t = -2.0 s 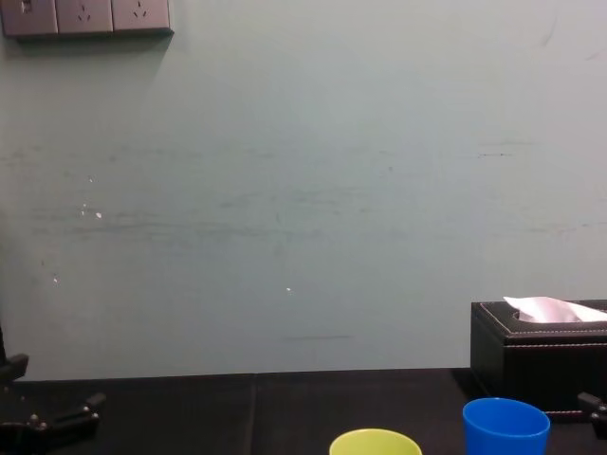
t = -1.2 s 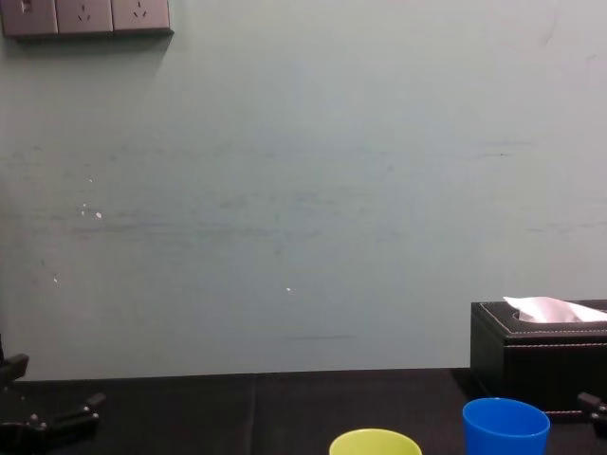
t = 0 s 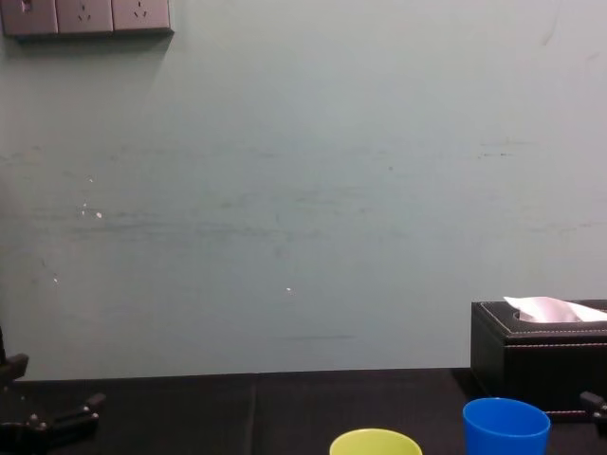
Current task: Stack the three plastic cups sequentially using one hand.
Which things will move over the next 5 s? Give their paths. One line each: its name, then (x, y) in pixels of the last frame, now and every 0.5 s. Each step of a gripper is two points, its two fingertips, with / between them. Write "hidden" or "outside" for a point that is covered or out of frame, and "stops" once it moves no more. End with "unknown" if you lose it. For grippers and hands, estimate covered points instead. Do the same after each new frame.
right gripper: (582, 398)/(605, 362) (603, 388)/(605, 353) outside outside outside outside outside outside outside outside outside

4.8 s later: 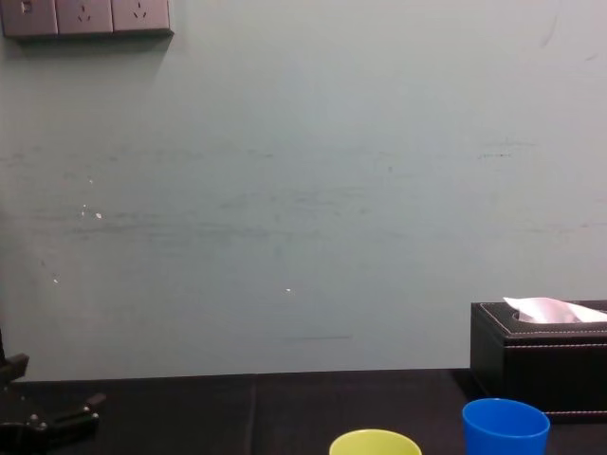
purple plastic cup: hidden hidden hidden hidden hidden (578, 451) (557, 403) (497, 360) (440, 358) (409, 372) (395, 382)
right gripper: outside outside outside outside outside outside (532, 374)/(567, 340) (483, 361)/(521, 327) (422, 360)/(464, 325) (390, 374)/(433, 337) (376, 385)/(418, 348)

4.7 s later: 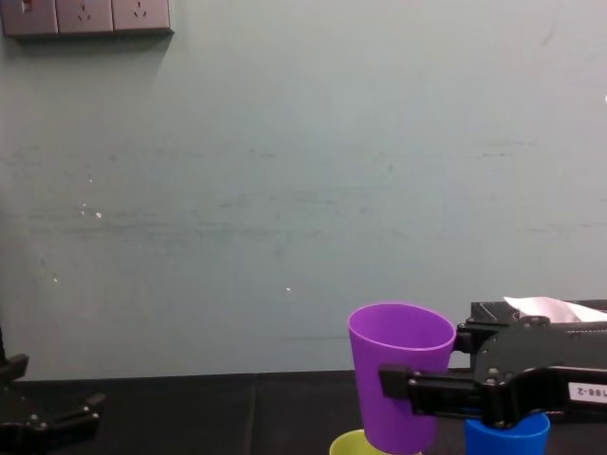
purple plastic cup: (400, 377) (391, 386) (381, 394) (376, 401) (375, 417) (375, 429) (374, 446) (375, 453) stops
right gripper: (381, 380)/(424, 343) (372, 389)/(414, 351) (362, 397)/(405, 359) (356, 404)/(398, 366) (355, 421)/(397, 382) (355, 432)/(397, 393) (353, 439)/(403, 391) (351, 442)/(408, 388) (377, 422)/(435, 371) (430, 398)/(488, 353) (520, 412)/(576, 372)

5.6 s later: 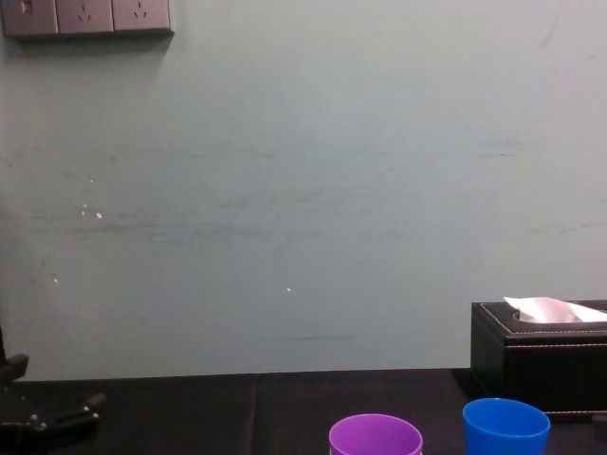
blue plastic cup: (504, 453) (504, 453) (504, 453) (504, 453) (504, 453) (504, 453) (503, 453) (503, 453) (506, 451) (530, 413) (518, 358)
right gripper: (543, 453)/(595, 428) (522, 453)/(576, 446) (501, 453)/(556, 448) (478, 453)/(534, 442) (462, 453)/(519, 432) (459, 453)/(515, 426) (462, 453)/(513, 429) (466, 453)/(513, 430) (470, 453)/(517, 427) (493, 411)/(541, 384) (478, 353)/(528, 325)

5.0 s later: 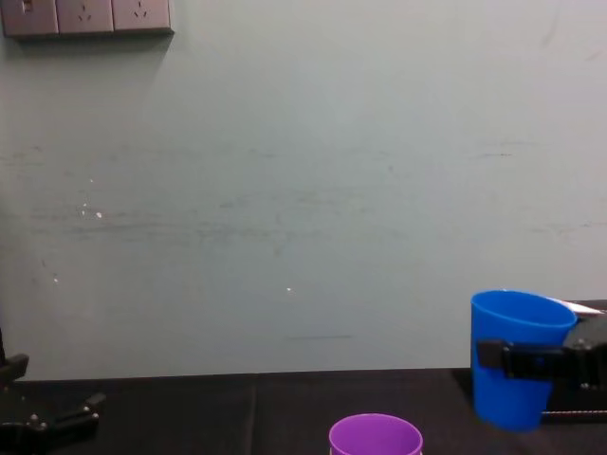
blue plastic cup: (518, 358) (472, 334) (428, 336) (411, 355) (393, 373) (387, 388) (385, 394) (381, 412) (375, 453) stops
right gripper: (478, 353)/(528, 325) (431, 328)/(484, 301) (386, 332)/(440, 303) (368, 351)/(423, 321) (351, 371)/(406, 339) (344, 386)/(399, 353) (341, 392)/(397, 359) (340, 394)/(397, 358) (337, 396)/(398, 354) (340, 391)/(402, 348) (417, 378)/(480, 340)

